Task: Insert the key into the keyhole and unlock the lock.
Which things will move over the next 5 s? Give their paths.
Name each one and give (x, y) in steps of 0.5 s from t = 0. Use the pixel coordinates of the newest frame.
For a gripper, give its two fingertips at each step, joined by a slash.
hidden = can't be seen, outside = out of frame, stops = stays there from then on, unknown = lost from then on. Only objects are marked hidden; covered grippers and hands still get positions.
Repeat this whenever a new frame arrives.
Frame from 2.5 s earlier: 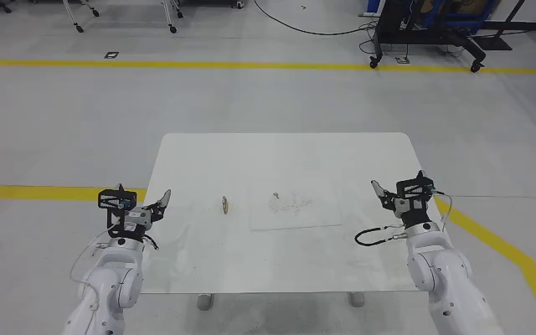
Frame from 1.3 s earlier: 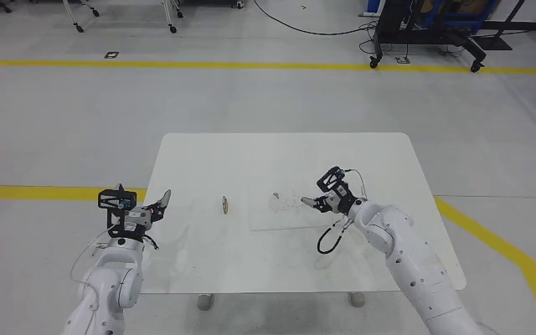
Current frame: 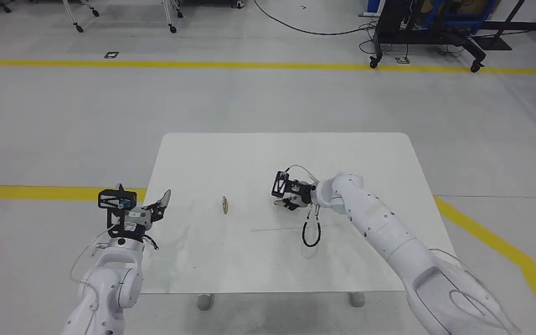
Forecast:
small silver key: hidden hidden (281, 193) (285, 192) (290, 192) (271, 204) (267, 204) (259, 203) (251, 199) (243, 191) (235, 183)
robot's left gripper: (121, 186)/(175, 192) (121, 186)/(175, 192) (121, 186)/(175, 192) (121, 186)/(175, 192) (118, 185)/(173, 192) (205, 188)/(222, 215) (228, 188)/(237, 220) (245, 187)/(239, 213) (250, 196)/(248, 207) (254, 205)/(254, 206) (233, 185)/(233, 185)
robot's right gripper: (274, 205)/(279, 186) (273, 196)/(273, 195) (279, 192)/(279, 192) (277, 190)/(277, 190) (291, 191)/(291, 191) (273, 202)/(273, 202) (270, 202)/(270, 201) (257, 201)/(257, 201) (256, 198)/(256, 198) (256, 198)/(256, 198) (258, 207)/(256, 188)

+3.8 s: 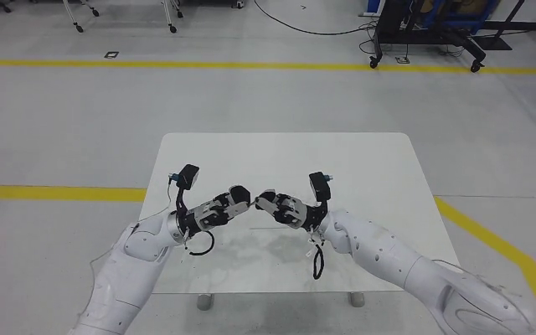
small silver key: (254, 203) (246, 194) (238, 186) (230, 178) (244, 198) (258, 218) (267, 230) (268, 231) (268, 227) (281, 211) (297, 202)
robot's left gripper: (249, 193)/(246, 208) (254, 200)/(253, 210) (253, 203)/(253, 204) (228, 182)/(228, 182) (248, 208)/(248, 209) (262, 231)/(262, 232) (264, 235)/(264, 235) (264, 235)/(264, 235) (263, 232)/(263, 233) (227, 184)/(246, 215) (203, 193)/(241, 212)
robot's right gripper: (256, 199)/(256, 199) (256, 198)/(256, 198) (256, 198)/(255, 197) (264, 218)/(259, 183) (270, 248)/(268, 208) (279, 239)/(278, 208) (273, 233)/(272, 218) (267, 233)/(267, 227) (263, 233)/(263, 233) (285, 208)/(285, 208) (302, 202)/(302, 201)

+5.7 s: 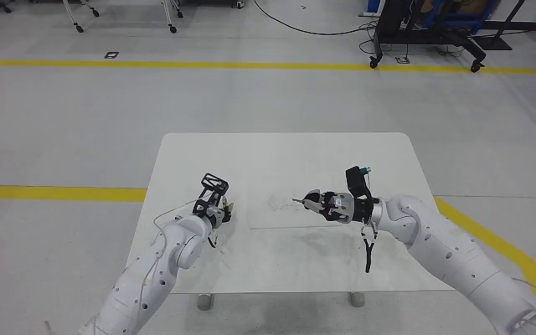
small silver key: (299, 201) (299, 201) (299, 201) (290, 200) (281, 198) (275, 197) (266, 200) (257, 204) (255, 202) (253, 198) (249, 197)
brass padlock: (224, 204) (227, 206) (229, 208) (233, 203) (236, 198) (239, 198) (239, 194) (238, 187) (236, 189) (232, 186) (230, 184)
robot's left gripper: (221, 198)/(236, 206) (222, 196)/(233, 202) (229, 201)/(229, 201) (234, 194)/(234, 194) (233, 188)/(233, 188) (239, 189)/(239, 188) (247, 190)/(247, 190) (241, 181)/(240, 181) (241, 182)/(241, 181) (237, 180)/(237, 180) (237, 179)/(237, 178)
robot's right gripper: (302, 202)/(302, 202) (302, 202)/(302, 202) (302, 202)/(302, 202) (302, 202)/(302, 202) (295, 200)/(295, 200) (278, 198)/(278, 198) (263, 210)/(263, 210) (256, 205)/(256, 204) (258, 202)/(258, 202) (256, 199)/(256, 199) (250, 203)/(250, 203)

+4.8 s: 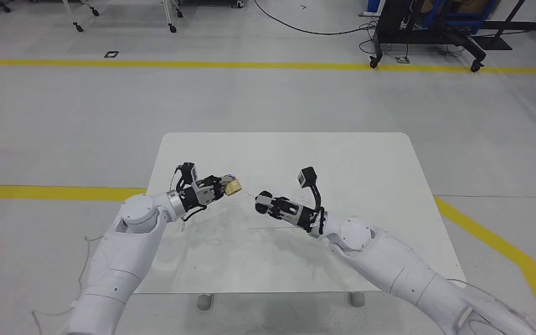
small silver key: (253, 197) (244, 198) (242, 195) (241, 191) (239, 189) (236, 187) stops
robot's right gripper: (255, 197)/(255, 197) (245, 198)/(245, 198) (241, 193)/(241, 194) (242, 191)/(242, 191) (240, 188)/(240, 188) (238, 182)/(246, 192) (244, 180)/(241, 204) (240, 184)/(237, 193) (241, 183)/(239, 188) (239, 185)/(239, 185) (241, 183)/(241, 183)

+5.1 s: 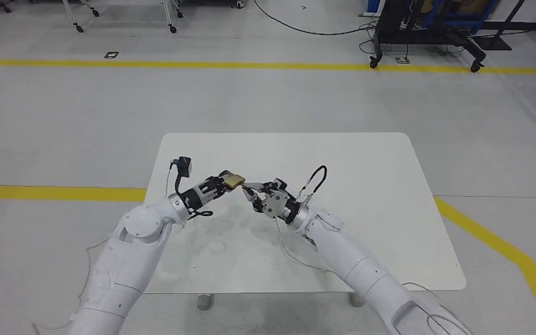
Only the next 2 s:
small silver key: (240, 184) (239, 186) (241, 189) (255, 197) (269, 206)
brass padlock: (232, 179) (232, 179) (234, 180) (250, 189) (266, 198)
robot's left gripper: (236, 175)/(236, 174) (235, 174)/(235, 174) (232, 171)/(232, 171) (260, 194)/(260, 193) (254, 198)/(268, 188)
robot's right gripper: (242, 182)/(242, 182) (243, 179)/(243, 179) (270, 157)/(254, 184) (318, 148)/(300, 166) (318, 148)/(300, 166)

